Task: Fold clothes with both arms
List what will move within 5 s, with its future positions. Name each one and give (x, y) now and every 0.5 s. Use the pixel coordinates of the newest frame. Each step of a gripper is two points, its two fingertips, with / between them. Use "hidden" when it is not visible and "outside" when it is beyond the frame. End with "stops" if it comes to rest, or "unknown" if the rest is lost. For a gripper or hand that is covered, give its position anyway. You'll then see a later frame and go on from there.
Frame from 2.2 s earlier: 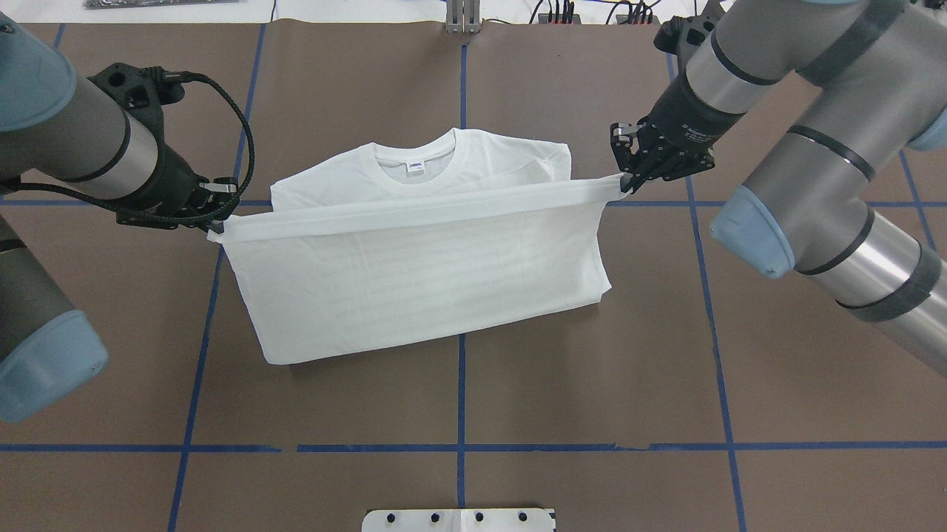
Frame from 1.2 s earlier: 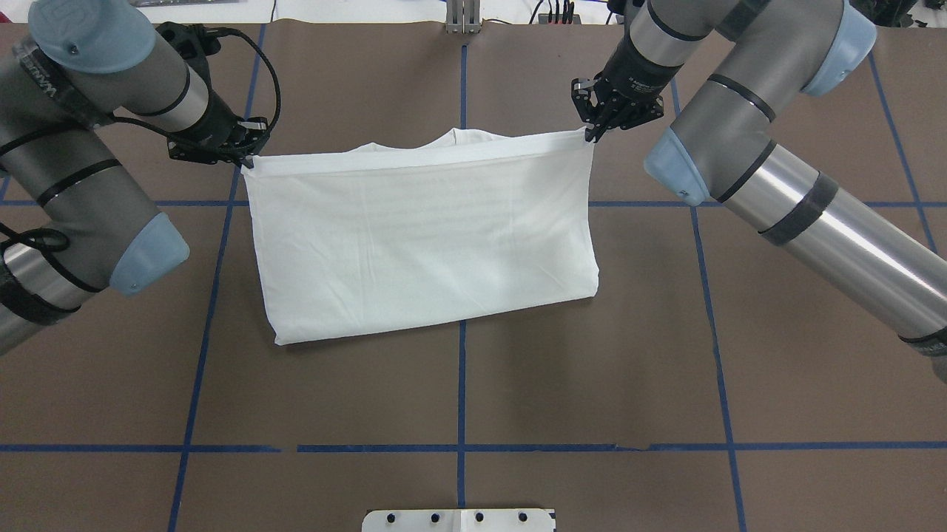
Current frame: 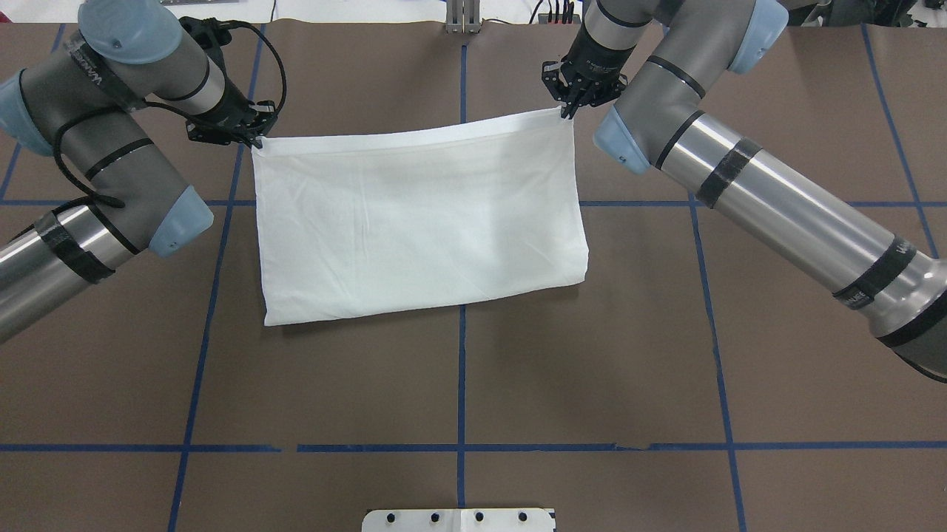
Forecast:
white t-shirt: (419, 217) (421, 221) (423, 226) (423, 226) (423, 226) (423, 226) (423, 226) (423, 226) (439, 231) (494, 252) (553, 297)
robot's left gripper: (256, 145)/(258, 144) (264, 146)/(268, 145) (241, 151)/(286, 141) (234, 146)/(288, 134) (236, 142)/(291, 129) stops
robot's right gripper: (564, 116)/(566, 116) (548, 123)/(550, 123) (533, 122)/(567, 127) (542, 148)/(594, 156) (563, 225)/(615, 231) (563, 263)/(614, 266) (557, 275)/(600, 277) (566, 278)/(581, 278) (582, 265)/(584, 265) (652, 295)/(654, 295) (700, 394)/(702, 394)

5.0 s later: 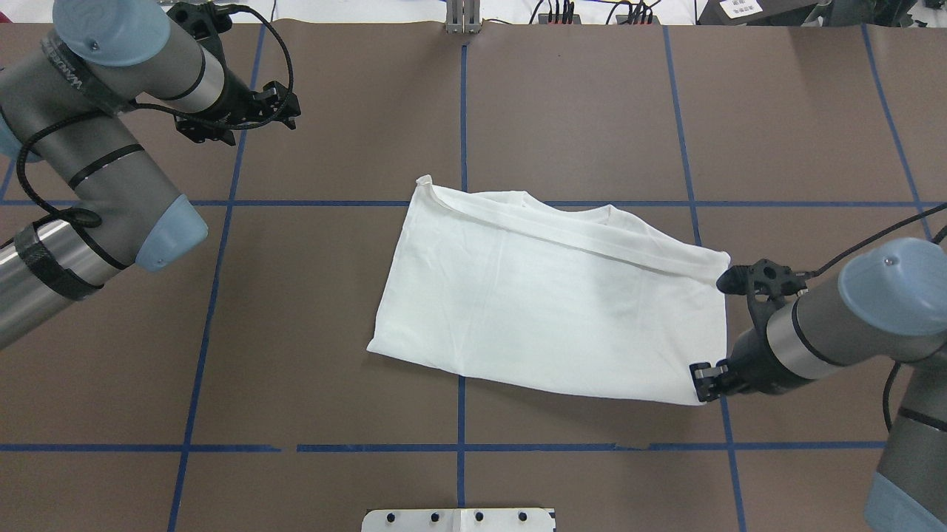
white t-shirt: (555, 299) (586, 390) (594, 400) (595, 400) (595, 400) (595, 400) (595, 400) (595, 400) (593, 400) (572, 382) (534, 338)
robot's left gripper: (235, 139)/(290, 125) (235, 139)/(291, 124) (244, 145)/(300, 132) (301, 221)/(356, 207) (365, 342)/(419, 319) (380, 397)/(434, 374) (387, 393)/(439, 372) (393, 380)/(437, 362) (418, 370)/(422, 368) (400, 314)/(402, 313) (381, 232)/(382, 232)
robot's right gripper: (700, 399)/(702, 399) outside outside (600, 445)/(663, 445) (610, 322)/(670, 329) (610, 302)/(670, 310) (602, 297)/(662, 305) (602, 297)/(662, 305) (603, 295)/(663, 304) (604, 293)/(663, 302) (605, 288)/(665, 297)

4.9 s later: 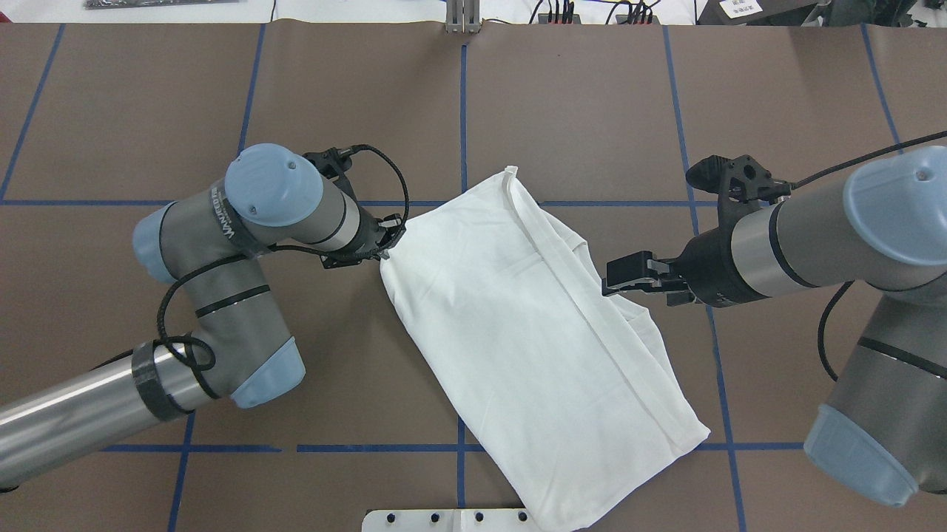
white t-shirt: (542, 347) (510, 309) (486, 278) (476, 259) (468, 244) stops
robot's left gripper: (382, 252)/(384, 252) (375, 173)/(377, 173) (386, 129)/(388, 129) (385, 111)/(386, 110) (355, 84)/(381, 77) (300, 78)/(349, 67) (268, 111)/(323, 99) (285, 146)/(342, 134) (291, 155)/(348, 144) (296, 162)/(353, 151) (298, 164)/(354, 154)
robot's right gripper: (605, 289)/(664, 298) (605, 287)/(665, 296) (606, 286)/(665, 296) (606, 286)/(666, 296) (596, 274)/(655, 284) (557, 254)/(618, 259) (527, 261)/(586, 257) (510, 269)/(567, 263) (505, 312)/(561, 303) (514, 321)/(568, 311) (520, 327)/(574, 314)

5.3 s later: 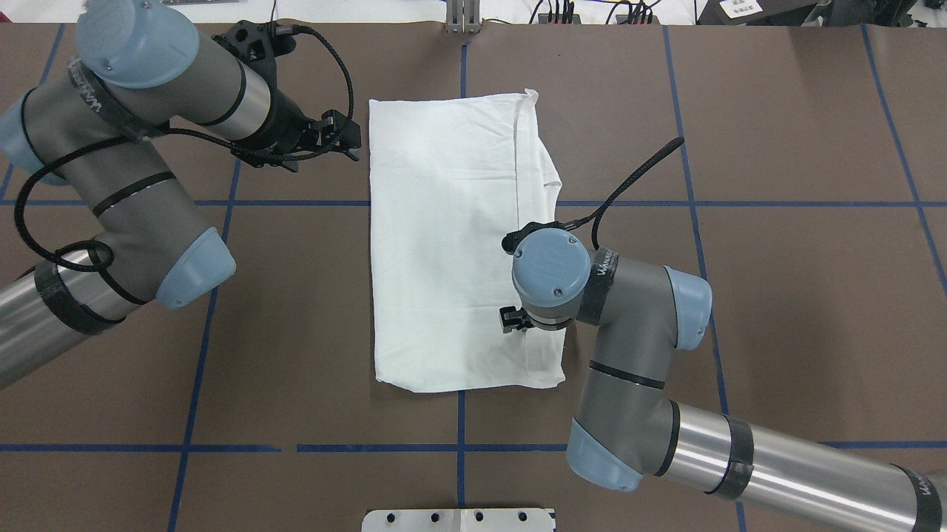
robot's right gripper: (525, 326)/(577, 313) (536, 318)/(588, 303) (558, 306)/(610, 290) (601, 305)/(654, 287) (594, 289)/(647, 269) (530, 255)/(582, 236) (512, 249)/(563, 229) (515, 257)/(564, 236) (518, 254)/(565, 234) (524, 250)/(571, 230) (531, 247)/(579, 227)

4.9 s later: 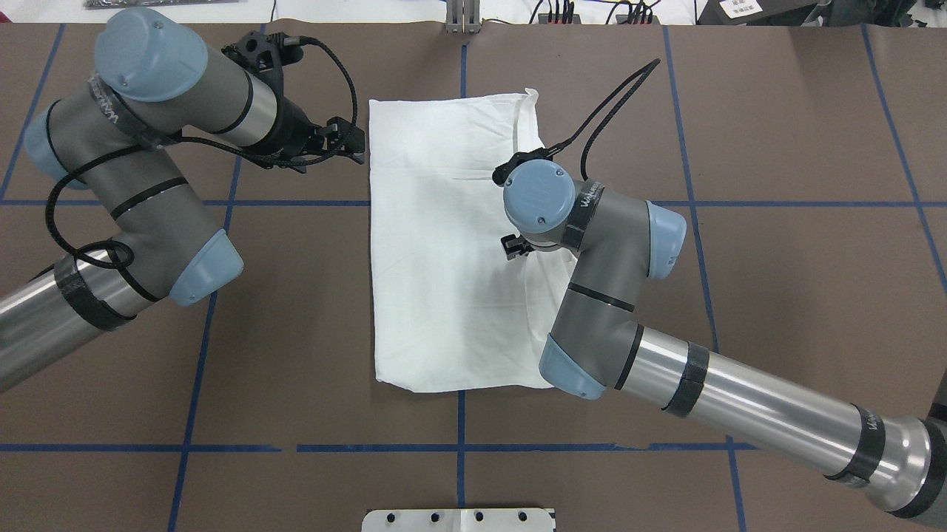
robot's left gripper: (307, 167)/(361, 159) (309, 166)/(362, 158) (311, 166)/(364, 157) (313, 165)/(366, 156) (313, 166)/(367, 157) (309, 171)/(364, 162) (306, 191)/(359, 183) (324, 223)/(377, 213) (326, 226)/(380, 215) stops
robot's right gripper: (530, 249)/(577, 228) (541, 241)/(589, 220) (556, 235)/(604, 214) (607, 232)/(657, 209) (593, 230)/(645, 209) (559, 264)/(615, 255) (557, 296)/(615, 297) (552, 320)/(609, 336) (544, 342)/(596, 371) (545, 358)/(595, 388) (548, 362)/(598, 392)

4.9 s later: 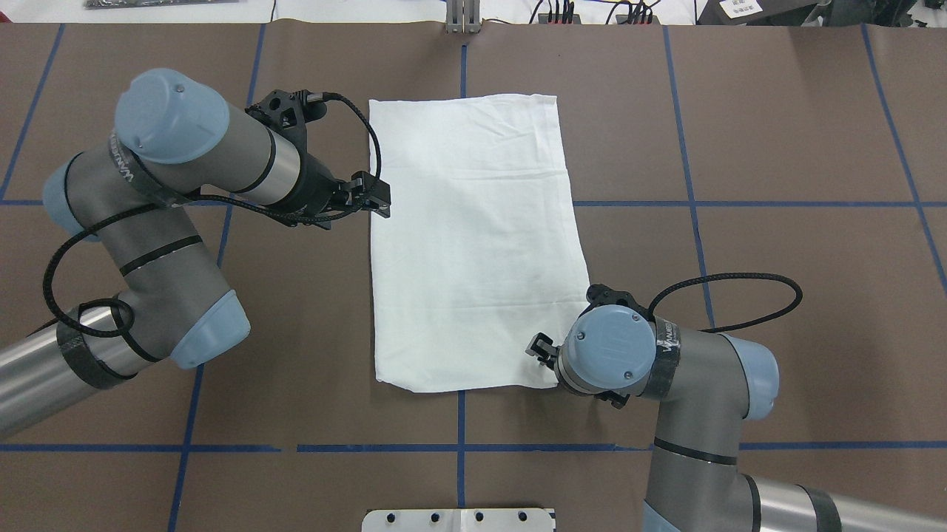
robot's left gripper: (332, 223)/(386, 212) (333, 222)/(387, 211) (334, 222)/(388, 211) (334, 222)/(388, 211) (334, 222)/(388, 211) (334, 222)/(388, 212) (334, 223)/(388, 212) (335, 223)/(389, 213) (336, 225)/(390, 215) (352, 284)/(405, 262) (364, 369)/(416, 338)
robot's right gripper: (547, 361)/(596, 391) (552, 367)/(602, 397) (545, 367)/(595, 396) (542, 365)/(592, 395) (542, 365)/(592, 394) (543, 364)/(593, 393) (547, 366)/(586, 389) (550, 364)/(567, 374) (551, 359)/(553, 360) (549, 355)/(551, 356) (550, 349)/(551, 350)

